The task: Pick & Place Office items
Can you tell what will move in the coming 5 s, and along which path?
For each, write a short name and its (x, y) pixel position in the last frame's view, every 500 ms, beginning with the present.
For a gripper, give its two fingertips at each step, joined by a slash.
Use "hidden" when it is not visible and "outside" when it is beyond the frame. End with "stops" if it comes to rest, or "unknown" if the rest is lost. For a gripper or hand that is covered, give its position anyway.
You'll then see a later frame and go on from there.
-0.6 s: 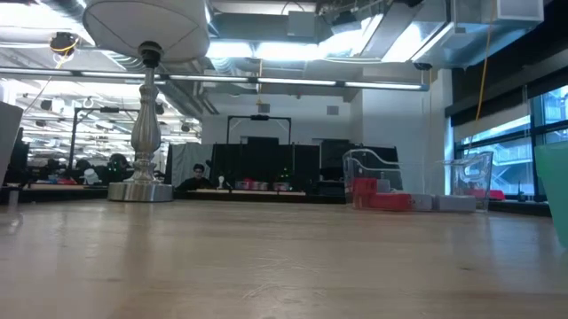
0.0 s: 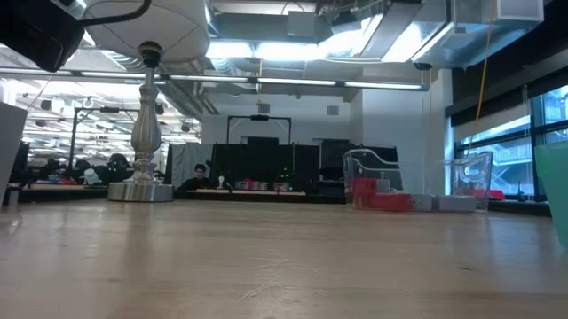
robot's left gripper: outside outside outside (137, 39)/(142, 11) (202, 38)/(207, 28) (203, 44)/(209, 39) (203, 49)/(210, 45) (203, 49)/(209, 45) (203, 50)/(210, 46) (204, 60)/(211, 54) (223, 88)/(231, 79)
robot's right gripper: (390, 1)/outside (387, 5)/(392, 2) (384, 9)/(387, 7) (378, 7)/(376, 7) (388, 7)/(383, 22) (404, 39)/(402, 55) (430, 69)/(440, 83) (458, 68)/(468, 86) (443, 88)/(453, 108) (438, 108)/(449, 126) (439, 109)/(450, 127)

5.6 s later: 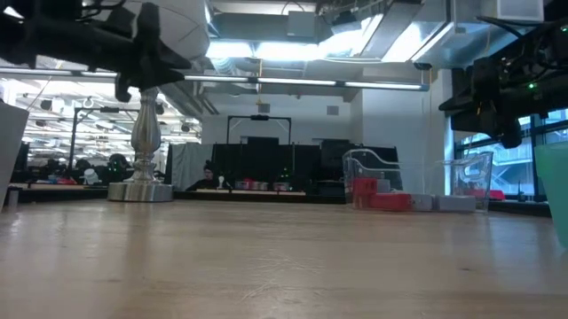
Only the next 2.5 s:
robot's left gripper: (185, 76)/(191, 66) (169, 94)/(175, 85) (157, 113)/(166, 105) (174, 101)/(178, 92) (168, 112)/(174, 104) (168, 112)/(174, 104)

